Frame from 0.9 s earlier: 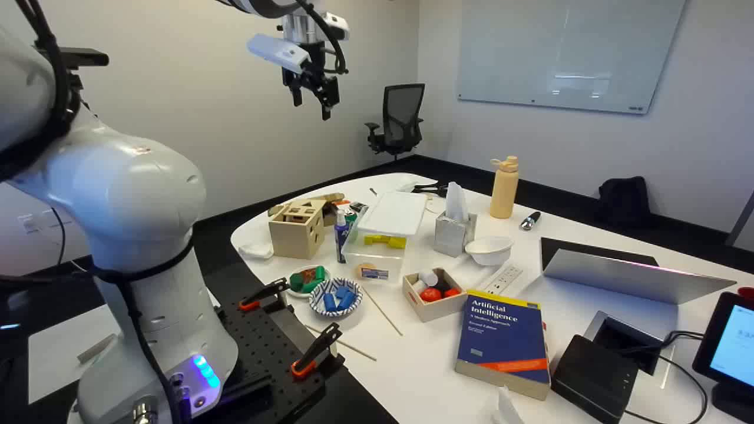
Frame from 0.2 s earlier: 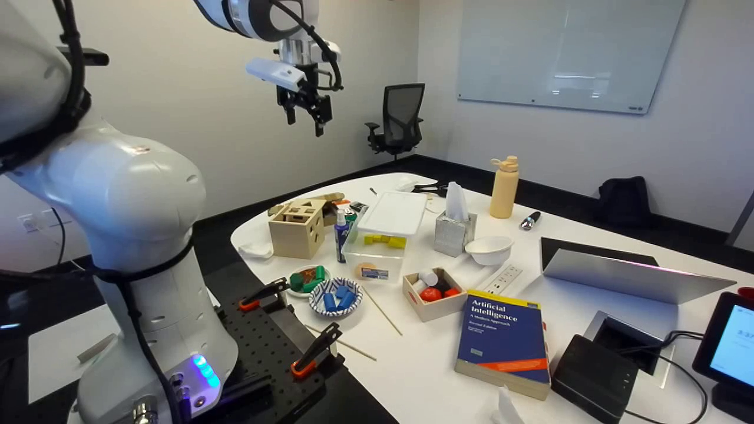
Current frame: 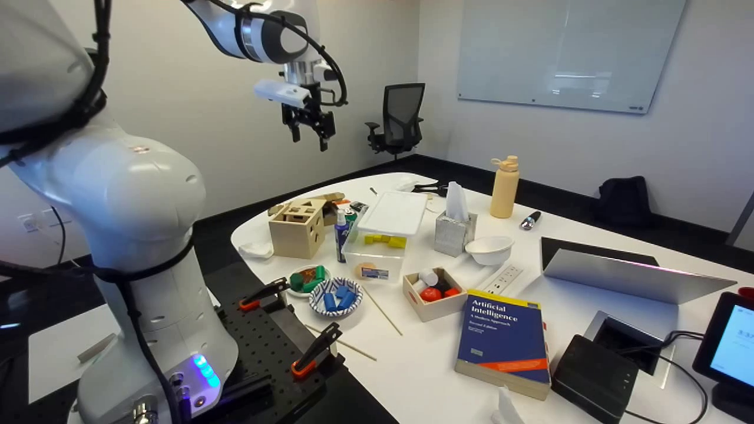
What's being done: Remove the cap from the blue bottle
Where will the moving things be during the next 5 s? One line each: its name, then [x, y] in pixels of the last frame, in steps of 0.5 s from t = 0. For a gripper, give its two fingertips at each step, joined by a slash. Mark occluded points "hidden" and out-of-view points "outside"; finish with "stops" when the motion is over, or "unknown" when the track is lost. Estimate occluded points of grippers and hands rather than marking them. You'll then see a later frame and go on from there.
clear bottle cap: [341, 217] [341, 217] [341, 217] [341, 217] [341, 217] [341, 217] [340, 217] [338, 215] [339, 209] [337, 193] [320, 207]
gripper: [323, 149]/[298, 141] [340, 179]/[316, 173] [344, 193]/[322, 188] [339, 199]/[318, 196] [347, 207]/[327, 203] [350, 213]/[331, 207] [346, 213]/[334, 209] [343, 213]/[338, 211] [344, 207]/[339, 204] [341, 191]/[336, 189] [321, 204]/[316, 202]

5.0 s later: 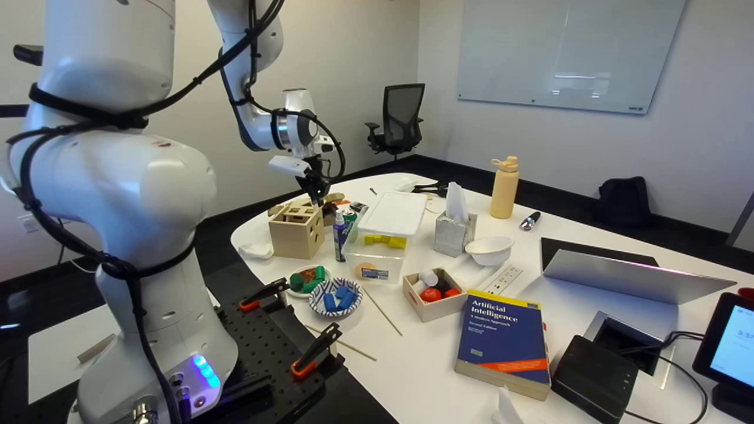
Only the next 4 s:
clear bottle cap: [320, 207] [317, 233] [322, 249] [325, 255] [328, 260] stops
gripper: [321, 204]/[316, 202] [317, 230]/[312, 228] [322, 246]/[317, 244] [325, 251]/[320, 248] [326, 257]/[322, 253] [332, 256]/[320, 247] [331, 249]/[317, 238] [332, 230]/[316, 222] [334, 201]/[317, 193]

